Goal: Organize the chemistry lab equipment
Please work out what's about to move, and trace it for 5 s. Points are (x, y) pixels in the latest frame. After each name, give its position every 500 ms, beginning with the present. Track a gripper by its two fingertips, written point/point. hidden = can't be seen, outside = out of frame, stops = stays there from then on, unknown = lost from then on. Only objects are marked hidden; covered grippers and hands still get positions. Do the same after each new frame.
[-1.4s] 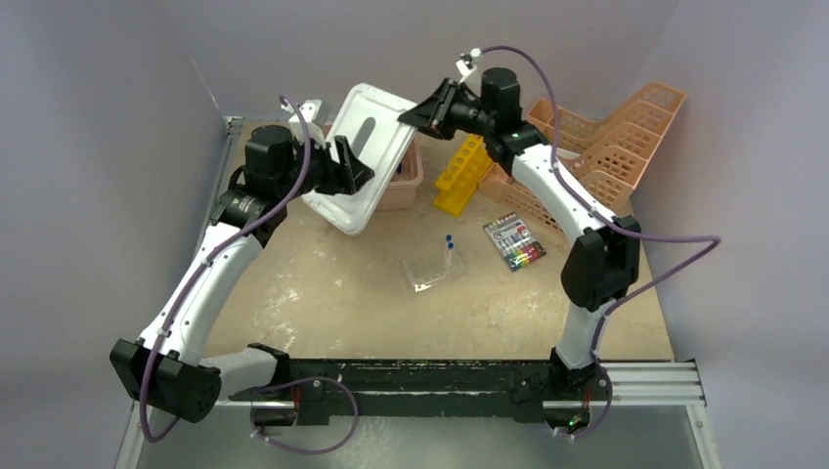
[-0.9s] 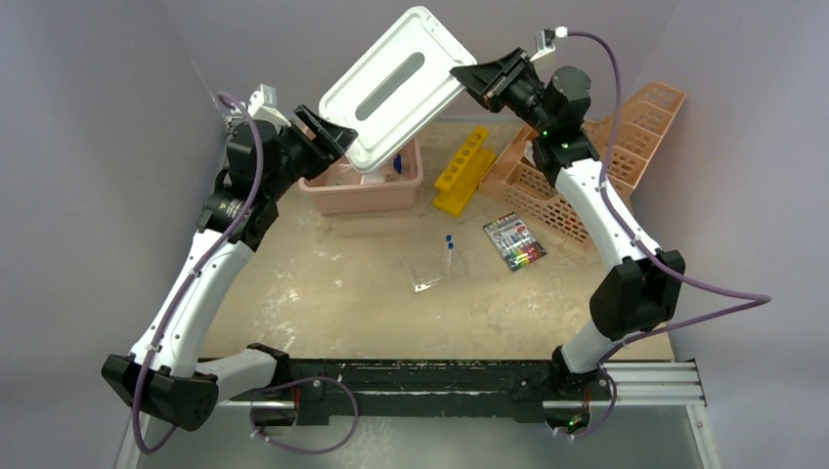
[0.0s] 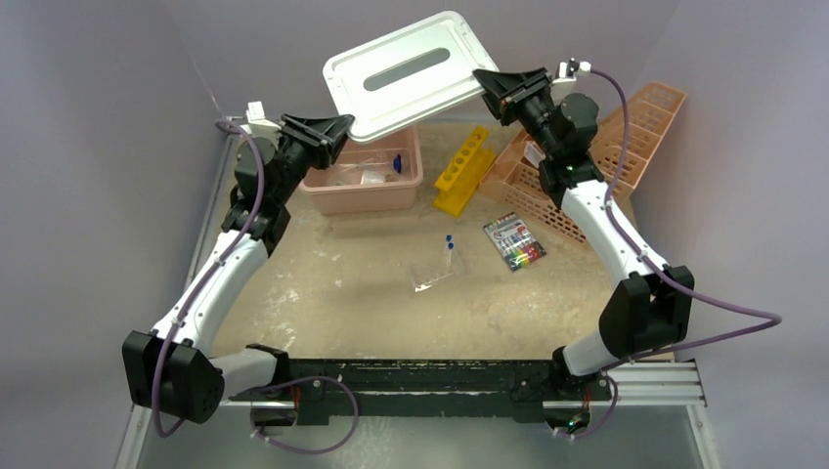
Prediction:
white plastic lid: (411, 75) (402, 88) (382, 114) (366, 135) (354, 141) (347, 143) (345, 144) (344, 144) (347, 145) (351, 148) (355, 149)
robot's left gripper: (349, 123)/(350, 116) (337, 125)/(338, 121) (316, 142)/(317, 138) (308, 165)/(311, 161) (298, 167)/(301, 164) (298, 174)/(301, 171) (300, 178)/(303, 175) (300, 180)/(303, 177) (297, 180)/(300, 177) (289, 180)/(297, 173) (297, 176)/(300, 174)
robot's right gripper: (474, 73)/(473, 77) (463, 86)/(463, 90) (432, 118)/(433, 121) (413, 141)/(415, 146) (408, 146)/(418, 161) (413, 128)/(430, 137) (403, 132)/(421, 130) (403, 139)/(422, 134) (406, 144)/(422, 138) (411, 153)/(422, 149) (411, 153)/(420, 150)

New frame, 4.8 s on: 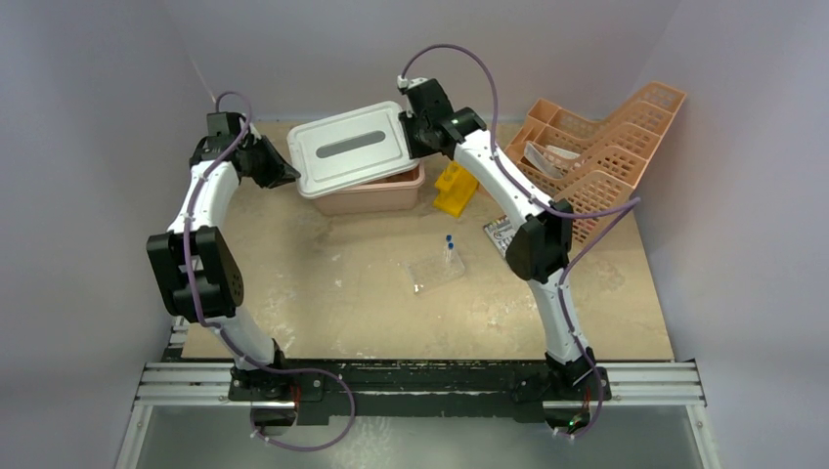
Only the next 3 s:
robot's left gripper: (295, 177)/(298, 174) (299, 170)/(301, 167) (299, 165)/(302, 162) (297, 174)/(302, 169) (294, 178)/(301, 173) (264, 152)/(283, 140) (238, 169)/(267, 154)
robot's right gripper: (412, 151)/(420, 149) (414, 160)/(420, 158) (417, 167)/(421, 165) (417, 169)/(422, 168) (420, 175)/(424, 174) (423, 138)/(433, 136) (491, 176)/(521, 172)

